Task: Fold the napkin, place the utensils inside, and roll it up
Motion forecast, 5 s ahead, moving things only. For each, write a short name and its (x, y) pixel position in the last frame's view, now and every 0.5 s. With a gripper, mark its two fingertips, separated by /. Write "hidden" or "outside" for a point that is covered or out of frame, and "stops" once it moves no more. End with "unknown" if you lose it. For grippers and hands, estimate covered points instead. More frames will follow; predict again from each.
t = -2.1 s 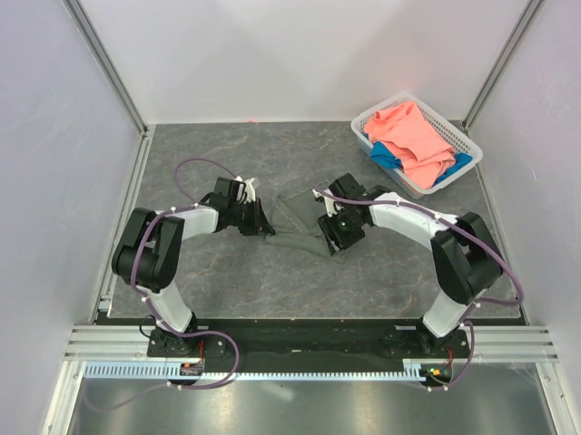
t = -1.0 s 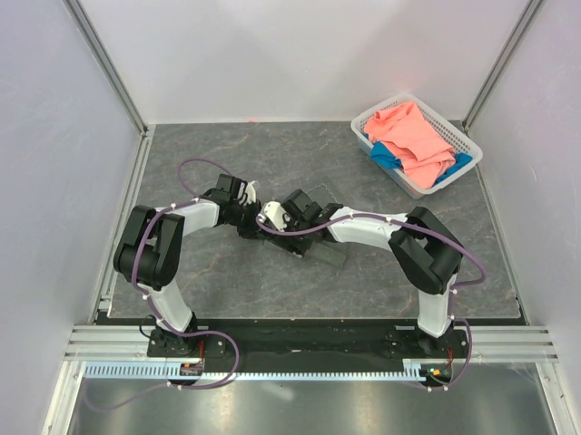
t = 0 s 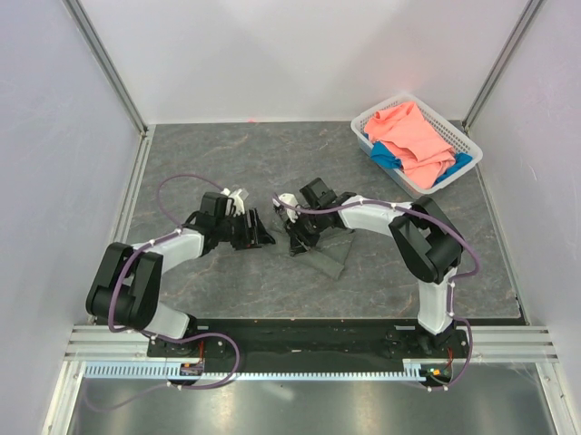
robot's left gripper: (262, 244)/(274, 241) (261, 244)/(274, 239) (267, 247)/(267, 247) (266, 250)/(266, 250) stops
robot's right gripper: (292, 254)/(293, 251) (288, 263)/(289, 262) (288, 264)/(289, 262) (292, 260)/(299, 249) (308, 274)/(320, 257) (312, 278)/(325, 260) (303, 278)/(314, 260) (304, 279)/(312, 264) (311, 274)/(320, 261) (318, 277)/(327, 264) (321, 281)/(330, 269)

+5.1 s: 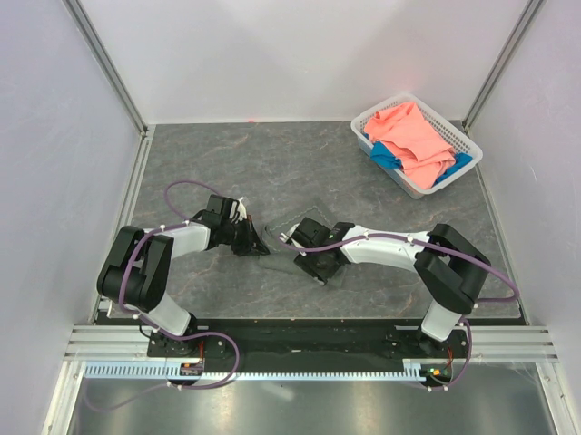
gray-green cloth napkin: (308, 247) (308, 249) (309, 250) (309, 250) (309, 251) (310, 251) (310, 250) (310, 250) (309, 257) stops
robot's left gripper: (267, 252)/(267, 252) (267, 253)/(267, 253) (267, 253)/(267, 253) (267, 254)/(267, 254) (267, 254)/(267, 254) (267, 254)/(267, 254) (267, 254)/(267, 254) (247, 242)/(258, 238) (251, 249)/(263, 245) (257, 251)/(267, 248) (264, 254)/(265, 253)
robot's right gripper: (321, 281)/(330, 270) (327, 284)/(336, 273) (331, 282)/(335, 276) (328, 275)/(340, 258) (289, 274)/(296, 253) (285, 276)/(290, 259) (288, 272)/(290, 264) (289, 271)/(290, 267) (288, 274)/(289, 272) stops

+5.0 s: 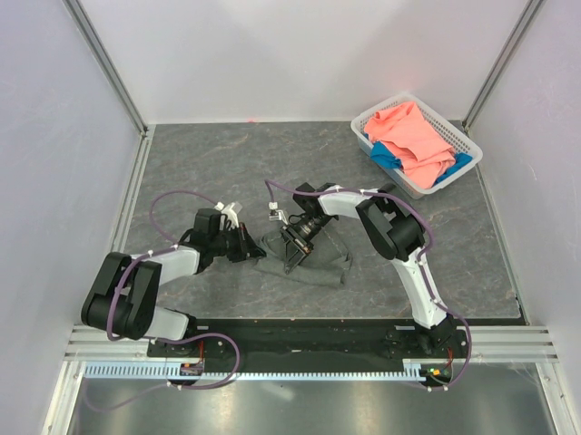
robot's right gripper: (286, 272)/(287, 271) (285, 264)/(291, 259) (311, 265)/(323, 252) (322, 276)/(335, 264) (327, 278)/(338, 270) (333, 278)/(340, 274) (333, 280)/(348, 272) (309, 257)/(326, 239) (280, 270)/(286, 257) stops

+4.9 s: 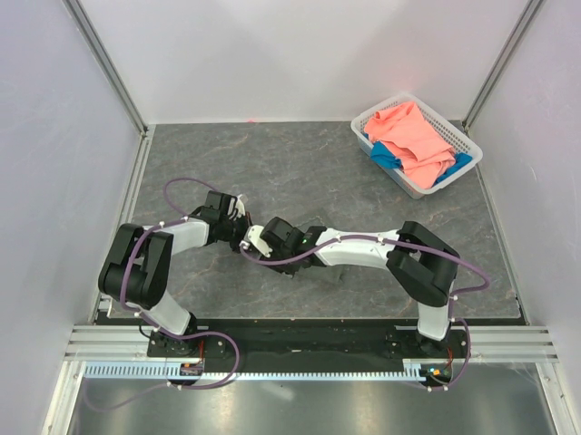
gray-green cloth napkin: (308, 252) (309, 249) (307, 255) (306, 256) (305, 256) (304, 255) (304, 254) (304, 254) (303, 255) (301, 259) (299, 261)
robot's left gripper: (266, 249)/(266, 249) (260, 240)/(266, 238) (252, 245)/(263, 242) (256, 249)/(265, 247) (261, 251)/(262, 251) (263, 250)/(263, 250) (264, 249)/(264, 249) (264, 249)/(264, 249) (261, 249)/(266, 247) (254, 240)/(264, 236) (254, 246)/(264, 243)
robot's right gripper: (283, 270)/(287, 259) (285, 264)/(288, 258) (283, 267)/(284, 264) (281, 268)/(283, 266) (281, 267)/(283, 266) (278, 262)/(285, 257) (284, 251)/(294, 232) (285, 268)/(293, 248) (290, 266)/(292, 259) (290, 263)/(291, 259) (286, 262)/(288, 261)

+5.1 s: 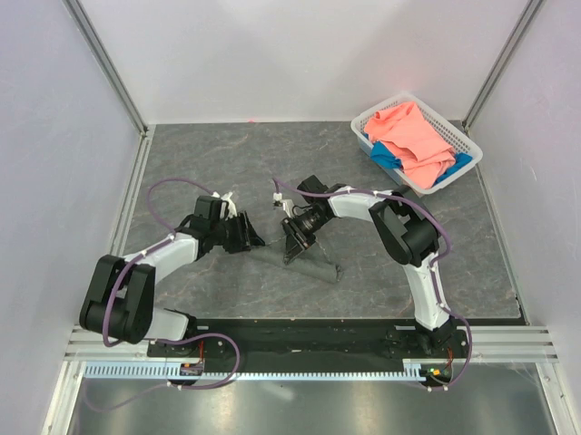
gray-green cloth napkin: (299, 261) (299, 261) (299, 260) (300, 257) (300, 257) (300, 257) (298, 263) (295, 268) (293, 272) (295, 270) (297, 268)
robot's left gripper: (255, 246)/(264, 243) (262, 247)/(263, 247) (265, 246)/(265, 246) (267, 245)/(267, 245) (268, 245)/(268, 245) (268, 245)/(268, 245) (253, 240)/(265, 236) (246, 251)/(258, 248) (252, 253)/(258, 251) (259, 252)/(259, 252) (259, 251)/(259, 251)
robot's right gripper: (286, 262)/(288, 261) (286, 262)/(288, 261) (286, 251)/(296, 243) (290, 268)/(299, 247) (290, 265)/(296, 248) (293, 265)/(297, 254) (288, 266)/(290, 262) (285, 273)/(286, 271) (284, 275)/(286, 274) (283, 268)/(291, 262) (288, 271)/(299, 251)

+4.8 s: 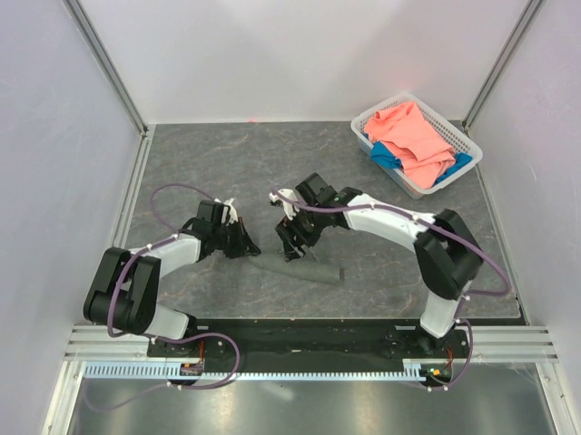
robot's left gripper: (259, 251)/(259, 251) (260, 251)/(260, 251) (259, 252)/(259, 252) (259, 251)/(260, 251) (246, 236)/(258, 232) (242, 247)/(255, 243) (249, 246)/(260, 243) (259, 246)/(259, 246) stops
robot's right gripper: (286, 260)/(296, 246) (294, 278)/(304, 254) (289, 279)/(296, 259) (292, 270)/(296, 258) (291, 264)/(294, 260) (289, 265)/(292, 263) (290, 267)/(292, 266) (290, 267)/(292, 265) (284, 260)/(293, 243) (286, 273)/(293, 254) (291, 266)/(296, 252)

